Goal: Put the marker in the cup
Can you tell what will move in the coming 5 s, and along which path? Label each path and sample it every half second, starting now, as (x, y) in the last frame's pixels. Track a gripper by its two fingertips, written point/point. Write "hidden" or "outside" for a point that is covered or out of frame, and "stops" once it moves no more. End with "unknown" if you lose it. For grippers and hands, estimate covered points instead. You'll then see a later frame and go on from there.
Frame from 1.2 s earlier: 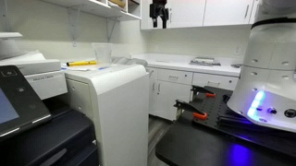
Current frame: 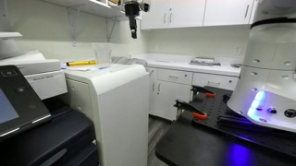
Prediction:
yellow marker: (83, 63) (83, 63) (83, 63) (83, 63) (83, 63) (83, 63) (83, 63) (83, 63) (87, 55) (98, 45) (98, 35)
gripper: (135, 38)/(134, 38) (119, 44)/(124, 44) (115, 46)/(122, 45) (115, 46)/(122, 45) (104, 49)/(112, 50) (101, 55)/(109, 56) (98, 60)/(105, 62) (99, 63)/(101, 63) (101, 53)/(103, 53) (108, 38)/(110, 38) (103, 22)/(106, 22)

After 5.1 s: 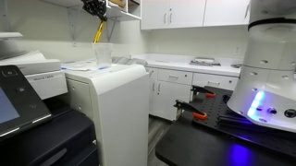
yellow marker: (99, 33) (100, 25) (98, 21) (100, 24) (102, 34) (102, 44) (104, 47) stops
gripper: (103, 20)/(105, 20) (102, 10)/(104, 9) (99, 4)/(102, 3) (99, 6)/(101, 4) (102, 18)/(105, 17) (100, 30)/(103, 28) (103, 32)/(106, 31) (99, 33)/(110, 29) (92, 29)/(107, 24) (85, 24)/(102, 23) (82, 24)/(100, 22)

